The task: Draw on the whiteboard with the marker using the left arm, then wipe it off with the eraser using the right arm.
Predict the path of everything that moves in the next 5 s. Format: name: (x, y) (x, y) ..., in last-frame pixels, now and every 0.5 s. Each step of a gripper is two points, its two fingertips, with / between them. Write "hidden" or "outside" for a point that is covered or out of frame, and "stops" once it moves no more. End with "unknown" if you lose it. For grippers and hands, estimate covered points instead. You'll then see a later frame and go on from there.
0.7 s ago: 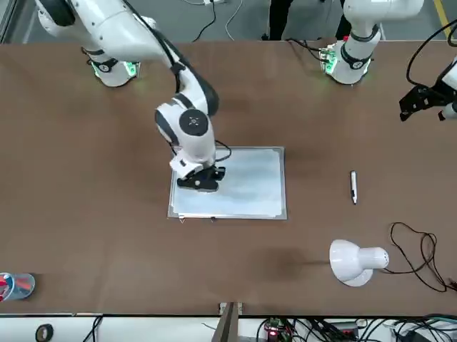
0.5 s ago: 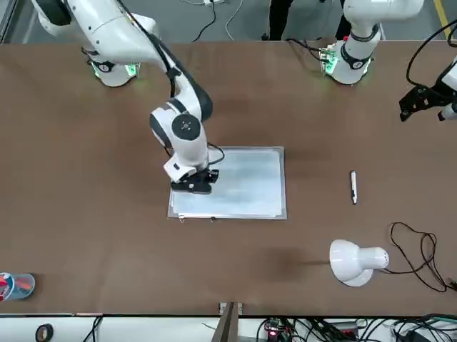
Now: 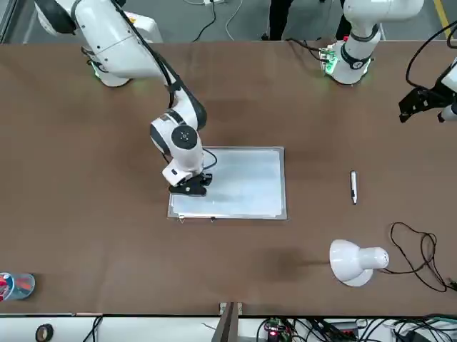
blue eraser: hidden hidden (213, 179) (222, 179) (230, 178) (233, 180) (217, 183) (168, 182) (119, 181) (81, 188) (71, 188)
left gripper: (188, 180)/(205, 181) (196, 179)/(213, 180) (205, 178)/(221, 179) (214, 177)/(230, 179) (222, 176)/(239, 178) (225, 178)/(241, 180) (209, 181)/(225, 183) (160, 181)/(177, 181) (111, 182)/(128, 180) (73, 189)/(89, 186) (63, 189)/(80, 186)

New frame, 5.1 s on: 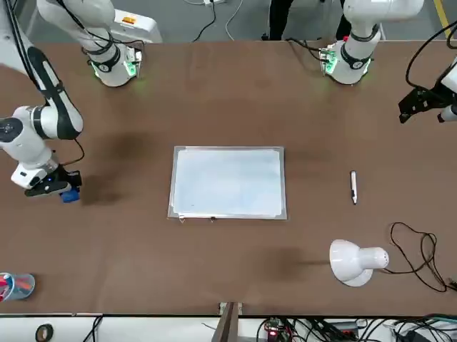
blue eraser: (70, 187) (79, 183) (83, 181) stops
left gripper: (62, 188)/(79, 185) (72, 182)/(88, 181) (75, 181)/(91, 180) (75, 180)/(93, 180) (72, 180)/(95, 180) (69, 179)/(92, 179) (62, 167)/(81, 171) (50, 158)/(64, 163) (36, 155)/(44, 160) (29, 156)/(34, 161) (20, 153)/(24, 159)

